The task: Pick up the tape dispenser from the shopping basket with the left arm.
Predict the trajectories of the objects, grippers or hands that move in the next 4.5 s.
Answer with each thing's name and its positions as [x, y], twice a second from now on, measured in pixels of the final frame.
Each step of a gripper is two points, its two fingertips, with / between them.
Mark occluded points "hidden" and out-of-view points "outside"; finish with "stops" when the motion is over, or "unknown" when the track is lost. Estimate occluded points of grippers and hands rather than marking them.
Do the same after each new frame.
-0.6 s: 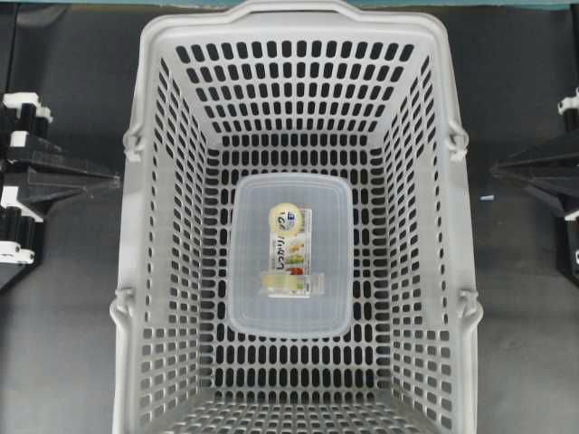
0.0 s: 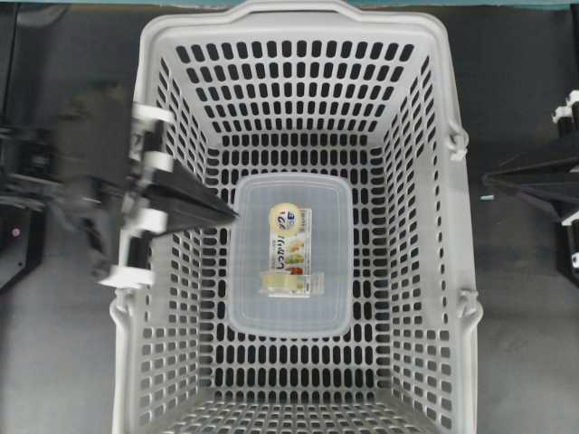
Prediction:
clear tape dispenser: [291, 284] [291, 284] [291, 284] [291, 273] [289, 256] [284, 243] [285, 243] [287, 244] [290, 245] [291, 246]
left gripper: [238, 214]/[238, 219] [256, 222]/[257, 257] [275, 230]/[277, 295] [284, 238]/[286, 295] [283, 239]/[285, 272] [273, 223]/[274, 261] [274, 223]/[275, 261] [276, 224]/[277, 262] [279, 225]/[280, 263] [281, 226]/[282, 264]
right gripper: [483, 176]/[483, 182] [493, 165]/[496, 191] [502, 153]/[510, 201] [506, 148]/[515, 204] stops

